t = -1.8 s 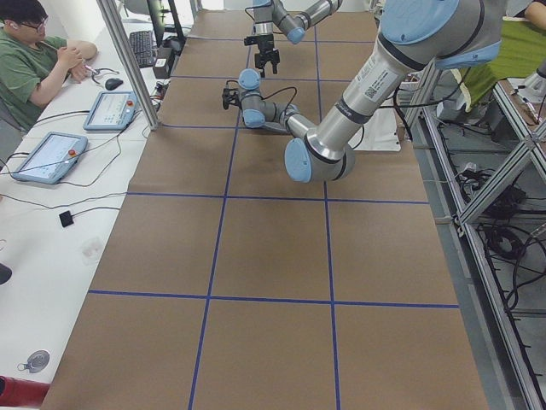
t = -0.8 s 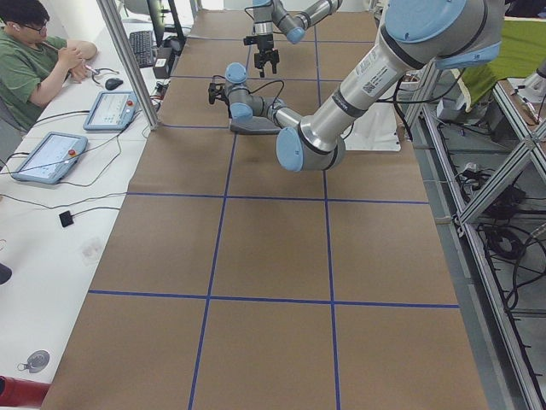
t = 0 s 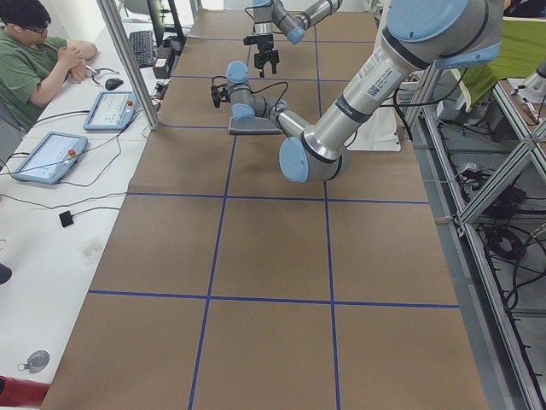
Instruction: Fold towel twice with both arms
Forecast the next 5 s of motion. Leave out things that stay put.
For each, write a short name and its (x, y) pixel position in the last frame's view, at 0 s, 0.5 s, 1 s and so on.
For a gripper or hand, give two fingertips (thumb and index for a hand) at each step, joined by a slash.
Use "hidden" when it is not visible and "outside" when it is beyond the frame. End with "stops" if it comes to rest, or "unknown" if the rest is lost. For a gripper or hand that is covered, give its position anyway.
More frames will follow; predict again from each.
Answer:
grey and pink towel: (255, 126) (255, 126) (255, 126) (255, 126) (255, 126) (254, 125) (251, 124) (249, 123) (245, 123) (241, 123) (239, 125)
hand of person in green shirt on the right: (73, 79)/(81, 82) (73, 79)/(81, 82) (73, 79)/(81, 82) (73, 79)/(81, 82) (73, 79)/(81, 82) (73, 79)/(81, 82) (73, 79)/(81, 82) (73, 79)/(81, 82) (73, 79)/(81, 82) (70, 72)/(76, 77) (58, 52)/(59, 57)
robot's left gripper: (237, 118)/(234, 100) (264, 127)/(256, 110) (280, 132)/(272, 117) (283, 133)/(276, 119) (282, 133)/(276, 120) (281, 131)/(277, 123) (278, 123)/(278, 123) (267, 111)/(267, 111) (250, 110)/(250, 110) (240, 117)/(240, 117) (236, 119)/(236, 119)
robot's right gripper: (264, 77)/(275, 74) (262, 73)/(271, 70) (262, 68)/(269, 65) (261, 68)/(269, 65) (261, 67)/(268, 64) stops

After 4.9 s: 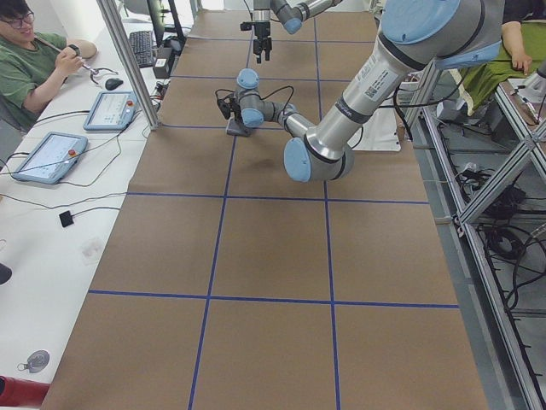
hand of person in green shirt on the left: (74, 53)/(82, 59) (59, 54)/(66, 58) (44, 56)/(51, 58) (35, 55)/(41, 56) (31, 51)/(37, 55) (27, 48)/(33, 53) (27, 46)/(32, 50) (28, 43)/(33, 47) (30, 41)/(35, 44) (27, 37)/(32, 40) (25, 34)/(30, 37)
hand of person in green shirt on the right: (63, 56)/(65, 62) (40, 34)/(39, 37) (18, 12)/(13, 12) outside outside outside outside outside outside outside outside
robot's left gripper: (237, 119)/(237, 119) (233, 119)/(233, 118) (231, 120)/(230, 118) (229, 120)/(220, 107) (238, 120)/(228, 105) (247, 123)/(237, 109) (246, 128)/(236, 114) (240, 128)/(231, 114) (237, 128)/(227, 114) (235, 129)/(226, 114) (224, 131)/(215, 116)

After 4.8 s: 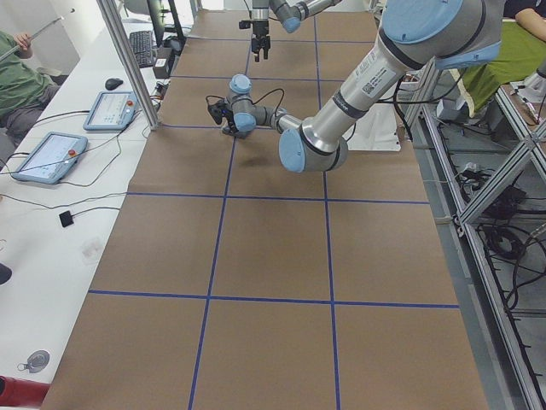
hand of person in green shirt on the left: (26, 35)/(31, 38) (25, 32)/(30, 35) (24, 30)/(29, 32) (20, 43)/(25, 46) (14, 60)/(21, 63) (9, 77)/(17, 81) outside outside outside outside outside
robot's left gripper: (231, 130)/(222, 116) (212, 133)/(203, 117) (189, 155)/(184, 136) (169, 204)/(171, 182) (161, 253)/(171, 230) (174, 280)/(185, 253) (188, 289)/(201, 261) (202, 279)/(216, 252) (231, 294)/(242, 265) (238, 291)/(247, 262) (240, 285)/(247, 256)
robot's right gripper: (259, 62)/(267, 59) (256, 59)/(264, 57) (247, 52)/(254, 49) (241, 52)/(246, 47) (240, 41)/(243, 33) (247, 23)/(248, 13) (256, 9)/(258, 2) (265, 2)/outside (275, 2)/outside (277, 2)/outside (272, 5)/outside

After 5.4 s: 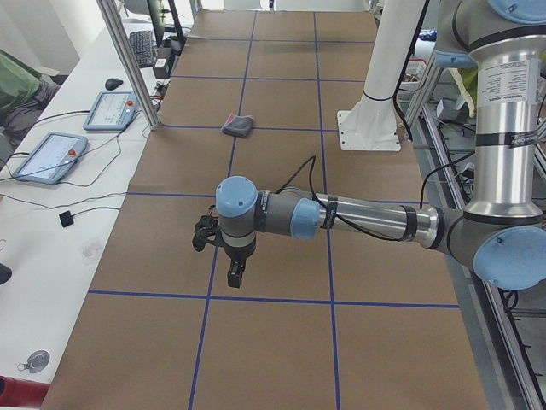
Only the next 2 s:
robot's left gripper: (238, 283)/(246, 254) (247, 290)/(254, 261) stops

